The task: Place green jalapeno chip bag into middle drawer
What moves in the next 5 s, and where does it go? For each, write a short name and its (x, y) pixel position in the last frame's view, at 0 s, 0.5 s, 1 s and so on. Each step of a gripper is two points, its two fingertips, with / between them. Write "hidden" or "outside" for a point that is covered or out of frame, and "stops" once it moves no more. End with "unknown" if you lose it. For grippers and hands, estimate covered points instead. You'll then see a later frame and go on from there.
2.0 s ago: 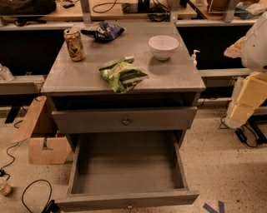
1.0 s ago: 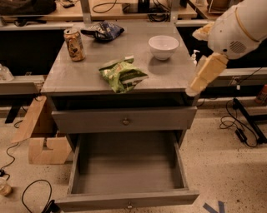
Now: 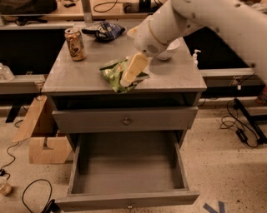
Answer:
green jalapeno chip bag: (122, 74) (122, 75) (122, 75) (122, 76) (122, 76) (122, 76) (122, 76) (117, 72) (111, 59) (133, 84) (143, 99)
robot gripper with yellow fingers: (124, 84)/(128, 33) (119, 84)/(122, 46) (115, 84)/(117, 58) (111, 83)/(114, 68) (112, 79)/(114, 72) (112, 79)/(114, 73) (112, 79)/(114, 73) (103, 73)/(105, 68) (91, 60)/(93, 55) (117, 84)/(118, 76) (130, 98)/(131, 90)

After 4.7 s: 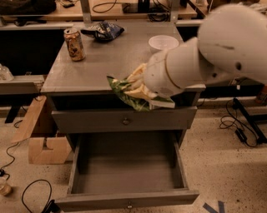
green jalapeno chip bag: (140, 93) (145, 103) (150, 112) (155, 124) (156, 136) (156, 146) (152, 153) (148, 158) (142, 160) (138, 161) (137, 161)
robot gripper with yellow fingers: (125, 92)/(126, 84) (132, 102)/(134, 93) (139, 111)/(141, 102) (146, 122)/(147, 114) (149, 134)/(150, 127) (149, 143)/(150, 137) (146, 150)/(147, 144) (142, 155)/(143, 150) (136, 157)/(137, 152) (132, 158)/(133, 153) (131, 158)/(133, 152)

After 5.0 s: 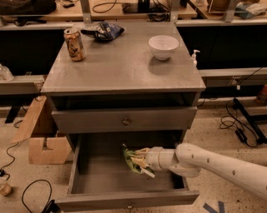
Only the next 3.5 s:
green jalapeno chip bag: (137, 161) (135, 168) (134, 170) stops
robot gripper with yellow fingers: (131, 158)/(133, 152) (127, 171)/(142, 144) (129, 178)/(149, 143) (135, 182)/(157, 145) (146, 179)/(168, 139) (156, 168)/(179, 124) (161, 147)/(185, 98) (164, 134)/(188, 82)

